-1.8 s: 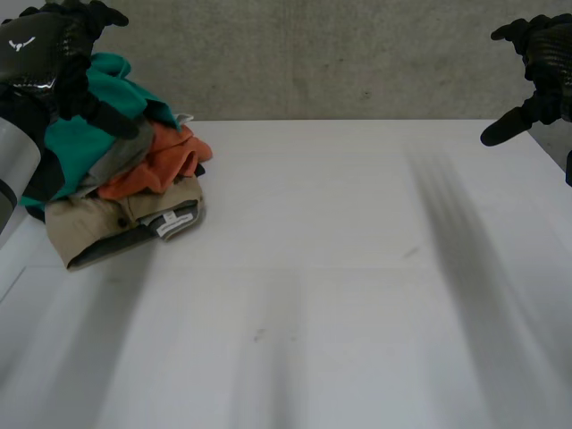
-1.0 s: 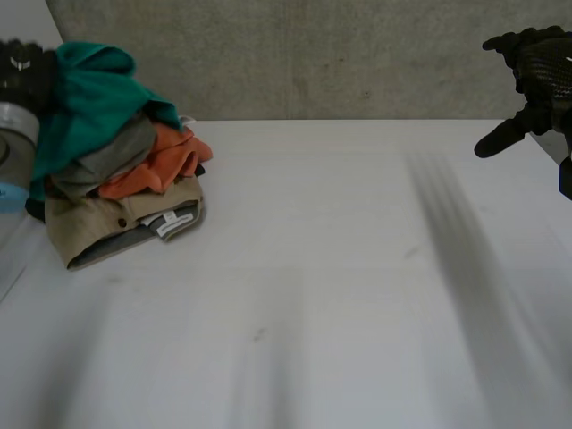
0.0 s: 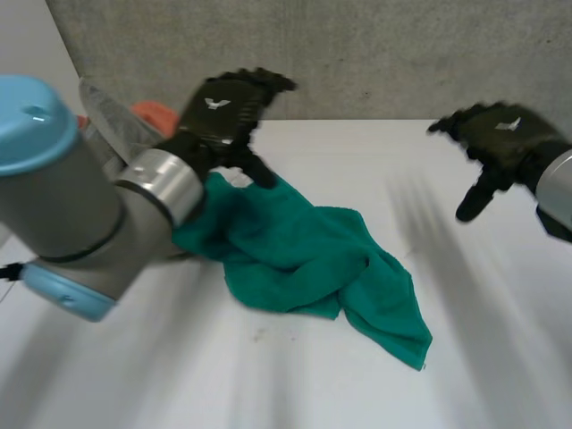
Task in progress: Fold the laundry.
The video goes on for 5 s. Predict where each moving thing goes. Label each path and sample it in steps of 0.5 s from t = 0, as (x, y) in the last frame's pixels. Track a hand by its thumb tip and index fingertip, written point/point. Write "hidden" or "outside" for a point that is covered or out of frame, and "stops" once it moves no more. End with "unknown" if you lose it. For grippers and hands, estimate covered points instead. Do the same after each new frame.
green towel: (308, 259) (337, 256) (365, 253) (368, 253) (368, 254) (367, 237) (351, 244) (340, 240) (341, 213) (354, 196) (348, 154)
gray towel: (121, 154) (112, 154) (104, 154) (108, 171) stops
left robot hand: (271, 183)/(293, 86) (173, 158)/(186, 90) (76, 133)/(79, 93) (210, 273)/(245, 207) (267, 279)/(292, 240) (245, 206)/(262, 166) (246, 217)/(263, 177) (241, 203)/(255, 168) (215, 174)/(224, 144) (184, 159)/(190, 134) (178, 113)/(182, 87)
right robot hand: (460, 217)/(429, 131) (457, 218)/(433, 159) (454, 219)/(437, 188) (452, 219)/(434, 192) (449, 233)/(431, 206) (463, 199)/(439, 168) (457, 174)/(428, 114) (447, 220)/(424, 162) (456, 224)/(442, 182) (494, 171)/(483, 143) (528, 123)/(521, 85)

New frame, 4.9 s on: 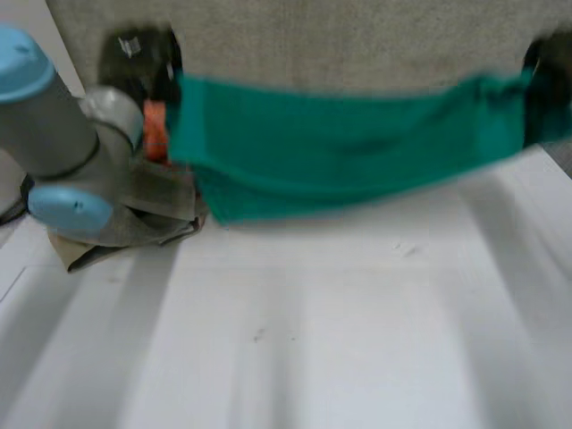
green towel: (347, 141) (353, 206) (359, 269) (353, 260) (346, 250) (344, 239) (355, 158) (365, 97) (361, 223) (365, 267) (365, 259)
gray towel: (109, 175) (109, 175) (109, 175) (109, 175) (109, 175) (109, 175) (109, 175) (107, 178) (102, 185) stops
left robot hand: (175, 100)/(179, 76) (190, 167)/(195, 130) (203, 228)/(210, 180) (194, 210)/(202, 167) (190, 206)/(202, 168) (183, 192)/(197, 158) (171, 113)/(184, 87) (171, 79)/(183, 59) (193, 221)/(210, 197) (213, 245)/(239, 207) (218, 232)/(250, 174)
right robot hand: (534, 112)/(527, 76) (508, 170)/(496, 122) (485, 223)/(468, 162) (503, 220)/(482, 161) (514, 228)/(490, 182) (534, 210)/(511, 177) (556, 177)/(537, 150) outside (550, 284)/(520, 256) (522, 251)/(494, 208) (510, 249)/(482, 191)

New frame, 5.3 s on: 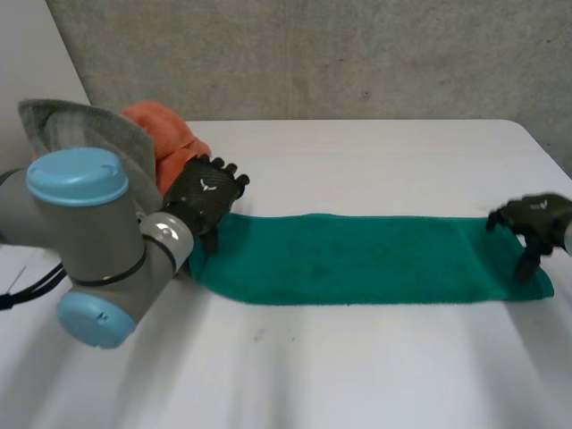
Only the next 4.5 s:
green towel: (365, 259) (367, 262) (369, 265) (373, 267) (378, 267) (384, 268) (386, 269) (387, 269) (371, 265) (346, 275)
left robot hand: (211, 250)/(245, 180) (213, 250)/(247, 175) (216, 250)/(250, 171) (257, 256)/(294, 181) (299, 260)/(337, 189) (255, 243)/(283, 162) (265, 240)/(293, 153) (282, 248)/(312, 162) (274, 253)/(302, 165) (261, 202)/(284, 110)
right robot hand: (520, 277)/(489, 226) (441, 275)/(414, 231) (362, 274)/(340, 236) (366, 294)/(339, 247) (413, 318)/(379, 259) (335, 299)/(312, 264) (417, 298)/(390, 248) (489, 313)/(464, 269) (467, 244)/(439, 206) (353, 275)/(302, 195)

